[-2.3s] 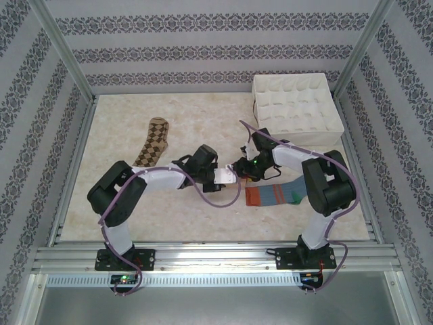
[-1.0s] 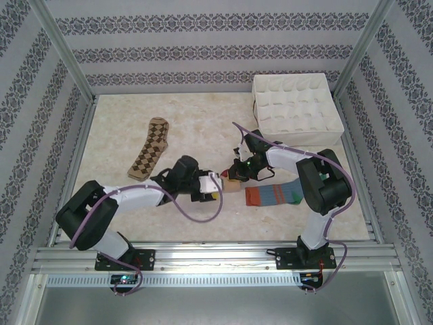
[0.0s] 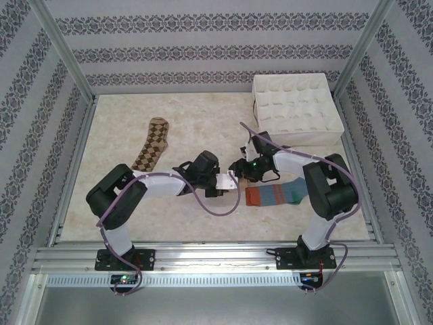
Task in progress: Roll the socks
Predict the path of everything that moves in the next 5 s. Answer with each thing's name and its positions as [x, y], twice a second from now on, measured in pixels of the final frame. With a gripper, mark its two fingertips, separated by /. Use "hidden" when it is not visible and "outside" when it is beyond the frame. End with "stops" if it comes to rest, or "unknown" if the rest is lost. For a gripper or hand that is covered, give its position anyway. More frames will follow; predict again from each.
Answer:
robot's left gripper: [229, 185]/[229, 186] [227, 180]/[228, 181] [221, 178]/[223, 182] [219, 174]/[222, 186] [224, 176]/[226, 186] [228, 178]/[228, 178] [230, 179]/[230, 180] [229, 178]/[229, 179] [229, 178]/[229, 179] [228, 178]/[228, 179] [225, 176]/[225, 176]
robot's right gripper: [229, 176]/[238, 179] [232, 175]/[241, 177] [230, 174]/[232, 175] [230, 175]/[231, 175] [228, 175]/[234, 176] [232, 172]/[243, 175] [235, 174]/[248, 178] [237, 172]/[251, 178] [237, 172]/[251, 179] [234, 172]/[248, 180] [230, 169]/[235, 172]

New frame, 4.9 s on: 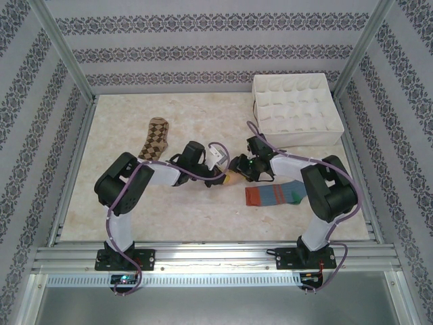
tan and red sock: [233, 177] [229, 175] [254, 144] [269, 125] [267, 127] hidden hidden [262, 130] stops
robot's left gripper: [226, 176]/[227, 177] [221, 172]/[225, 176] [224, 148]/[228, 153] [247, 121]/[252, 126] [250, 123]/[256, 127] [247, 128]/[253, 132] [245, 133]/[251, 136] stops
robot's right gripper: [231, 170]/[239, 175] [233, 166]/[234, 166] [259, 121]/[261, 121] [273, 110]/[275, 109] [268, 116]/[270, 116] [264, 122]/[267, 121] [259, 125]/[269, 121] [257, 125]/[271, 123] [263, 117]/[274, 118] [260, 125]/[267, 126] [259, 127]/[263, 128]

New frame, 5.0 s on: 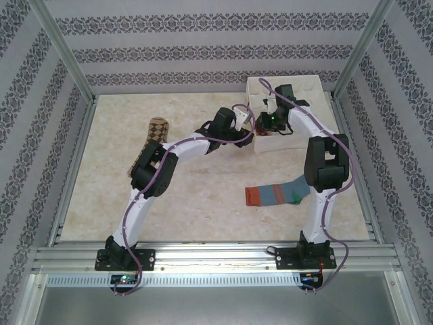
blue sock with orange cuff: [285, 190] [285, 190] [285, 190] [285, 190] [285, 190] [285, 190] [256, 183] [236, 177] [232, 174] [225, 170] [214, 167]
robot's left gripper: [247, 132]/[252, 135] [247, 132]/[252, 135] [247, 132]/[252, 134] [247, 133]/[252, 136] [241, 125]/[247, 130] [219, 145]/[225, 149] [191, 154]/[197, 156] [182, 166]/[188, 169] [199, 180]/[203, 183] [195, 192]/[199, 194] [179, 180]/[185, 182]
robot's right gripper: [259, 127]/[263, 128] [258, 122]/[271, 123] [263, 120]/[269, 121] [262, 127]/[264, 127] [262, 113]/[273, 114] [271, 169]/[283, 170] [232, 184]/[243, 183] [218, 174]/[229, 172] [245, 181]/[256, 181] [226, 171]/[236, 169] [215, 162]/[225, 159]

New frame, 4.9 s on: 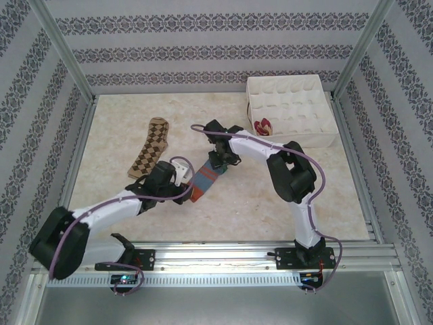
robot's left gripper: [187, 187]/[191, 190] [156, 173]/[165, 174] [148, 178]/[156, 175] [152, 180]/[162, 179] [181, 172]/[188, 176] [196, 181]/[200, 192] [203, 192]/[205, 204] [212, 194]/[212, 195] [212, 194]/[212, 194] [212, 193]/[213, 194] [207, 184]/[209, 190]
robot's right gripper: [217, 165]/[227, 162] [204, 184]/[213, 178] [190, 199]/[197, 190] [195, 197]/[195, 196] [207, 192]/[208, 192] [211, 198]/[211, 198] [212, 200]/[213, 200] [214, 201]/[221, 197] [221, 195]/[228, 192] stops

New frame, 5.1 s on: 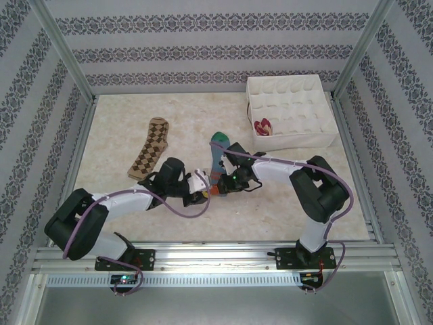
blue sock with orange cuff: [221, 165] [221, 165] [223, 165] [225, 167] [227, 170] [227, 172] [226, 171] [225, 169] [223, 168] stops
robot's left gripper: [209, 188]/[210, 195] [213, 188]/[213, 198] [215, 186]/[213, 195] [217, 192]/[217, 193] [222, 200]/[222, 200] [221, 199]/[221, 199] [220, 196]/[220, 196] [219, 195]/[219, 195] [213, 188]/[215, 193] [218, 179]/[220, 186] [218, 179]/[220, 183]
robot's right gripper: [222, 192]/[227, 191] [222, 192]/[227, 191] [224, 192]/[228, 192] [237, 194]/[242, 195] [236, 192]/[238, 193] [234, 187]/[237, 187] [226, 197]/[231, 197] [224, 198]/[227, 196] [226, 192]/[226, 192] [225, 193]/[227, 193] [227, 190]/[235, 191]

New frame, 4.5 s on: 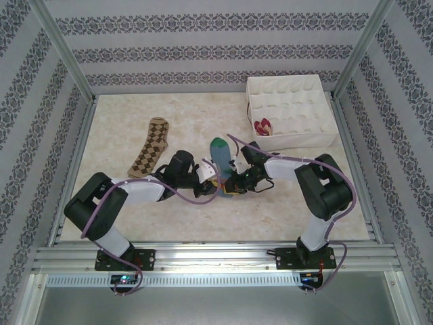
robot's left gripper: [218, 179]/[220, 185] [218, 179]/[221, 183] [217, 178]/[219, 181] [214, 178]/[217, 182] [210, 179]/[212, 187] [216, 183]/[215, 191] [225, 189]/[225, 190] [227, 193]/[227, 193] [222, 190]/[222, 191] [221, 188]/[221, 189] [215, 186]/[217, 188]
robot's right gripper: [225, 193]/[227, 193] [227, 190]/[236, 191] [225, 182]/[229, 182] [223, 183]/[228, 183] [221, 183]/[225, 183] [221, 183]/[225, 183] [229, 187]/[237, 188] [234, 188]/[239, 188] [230, 185]/[237, 185] [227, 187]/[230, 187] [223, 184]/[224, 184]

